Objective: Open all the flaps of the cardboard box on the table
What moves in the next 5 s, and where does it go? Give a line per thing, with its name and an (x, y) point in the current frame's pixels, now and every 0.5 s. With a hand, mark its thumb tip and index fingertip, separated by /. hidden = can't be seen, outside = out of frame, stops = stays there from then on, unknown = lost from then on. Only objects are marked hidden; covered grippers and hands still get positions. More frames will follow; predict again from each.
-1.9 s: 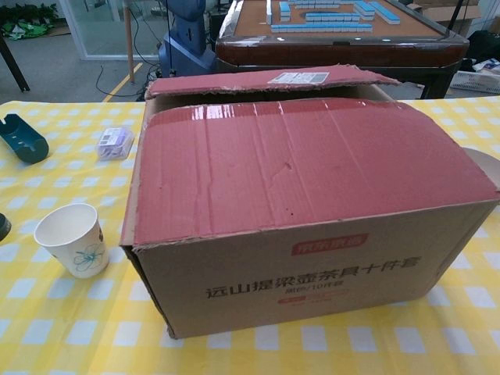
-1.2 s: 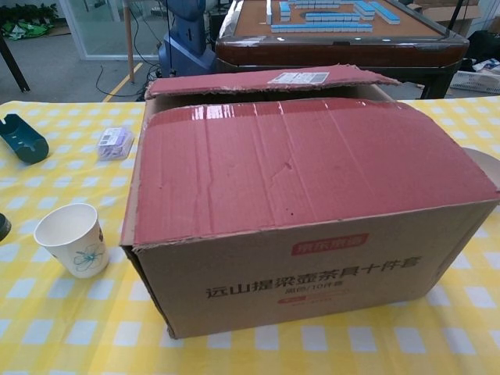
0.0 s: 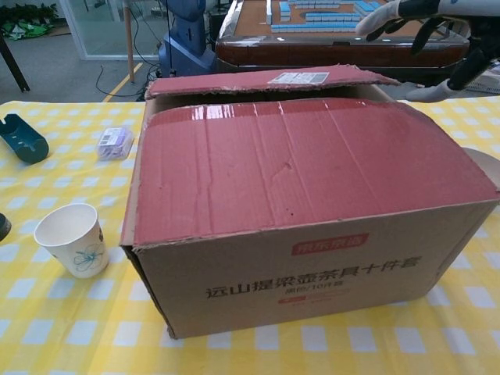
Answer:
cardboard box with red flaps: (302, 197) (302, 197) (302, 183) (303, 178) (305, 186) (305, 195) (305, 195) (305, 195) (305, 195) (305, 195) (308, 180)
right robot hand: (407, 97)/(357, 33) (359, 95)/(313, 37) (343, 35)/(309, 0) outside outside (386, 14)/(350, 0) (447, 21)/(396, 15) (430, 42)/(375, 63) (403, 54)/(355, 95) (414, 36)/(364, 85) (467, 0)/(392, 34)

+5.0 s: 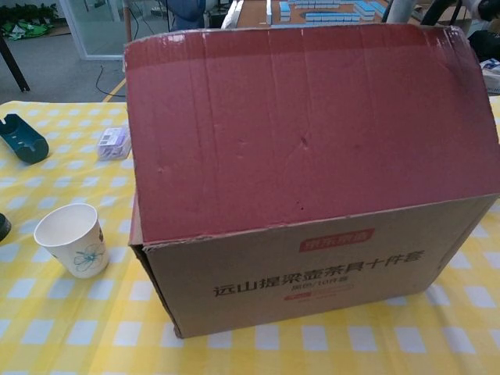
cardboard box with red flaps: (308, 180) (305, 170) (300, 171) (308, 209) (311, 222) (311, 222) (311, 222) (311, 222) (310, 222) (309, 219) (308, 215)
left robot hand: outside outside outside outside (34, 84)/(79, 64) (160, 91)/(198, 85) (252, 101)/(274, 101) (304, 119)/(311, 123) (311, 130)/(305, 137) (306, 91)/(290, 115) (262, 26)/(247, 60)

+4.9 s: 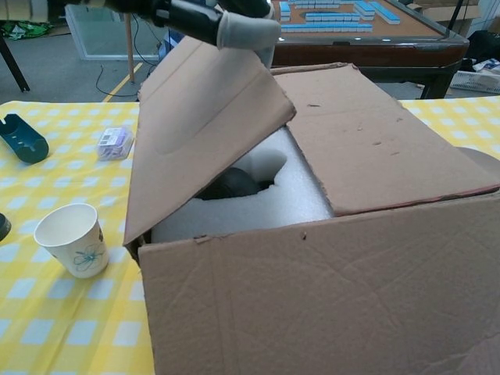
cardboard box with red flaps: (308, 214) (309, 217) (291, 208) (287, 220) (287, 223) (287, 223) (287, 223) (288, 223) (295, 223) (301, 219) (306, 211)
left robot hand: (280, 30)/(265, 69) (190, 6)/(174, 27) (112, 0)/(96, 10) outside (37, 22)/(55, 33) outside outside outside outside outside outside
right robot hand: outside outside outside outside (465, 0)/(407, 41) (369, 46)/(320, 102) (311, 88)/(275, 148) (305, 108)/(284, 165) (316, 93)/(298, 150) (345, 45)/(317, 103) (378, 0)/(337, 58)

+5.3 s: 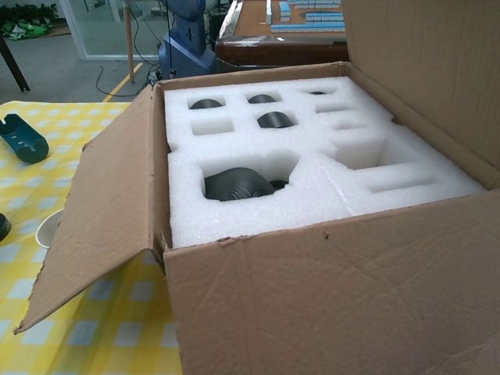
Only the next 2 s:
cardboard box with red flaps: (310, 205) (310, 205) (302, 219) (300, 223) (300, 223)

